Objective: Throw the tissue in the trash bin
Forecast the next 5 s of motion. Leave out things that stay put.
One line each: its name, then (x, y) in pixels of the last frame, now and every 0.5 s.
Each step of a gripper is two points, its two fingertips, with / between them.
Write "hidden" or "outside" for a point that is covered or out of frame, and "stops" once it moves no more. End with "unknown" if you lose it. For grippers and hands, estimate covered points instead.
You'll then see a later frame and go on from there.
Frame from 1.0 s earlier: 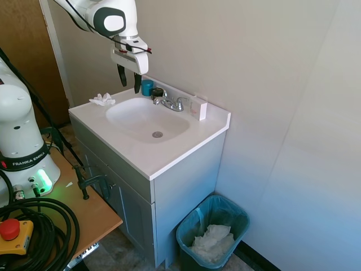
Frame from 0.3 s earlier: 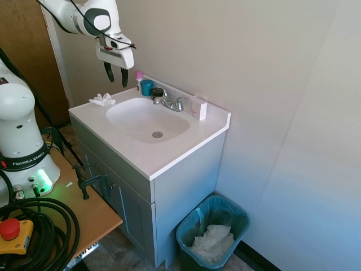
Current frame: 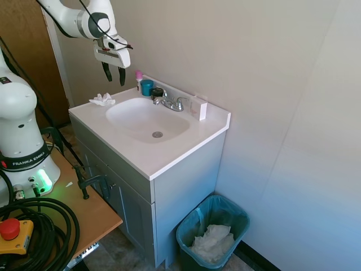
crumpled white tissue: (103, 100) (103, 100) (103, 99) (103, 95) (102, 89) (102, 82) (119, 60) (170, 52) (203, 72) (215, 109) (220, 144)
robot gripper: (111, 81)/(122, 86) (104, 91)/(116, 95) (104, 97)/(115, 101) (106, 98)/(114, 102) (108, 90)/(113, 93) (110, 81)/(113, 83) (129, 58)/(131, 59) (182, 50)/(184, 51) (214, 72)/(215, 73) (222, 110)/(223, 113) (227, 135)/(228, 139)

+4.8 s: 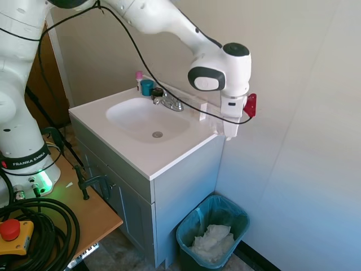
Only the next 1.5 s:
crumpled white tissue: (222, 131) (218, 163) (214, 195) (212, 217)
robot gripper: (227, 134)/(227, 136) (228, 137)/(229, 143) (229, 140)/(230, 149) (230, 142)/(231, 154)

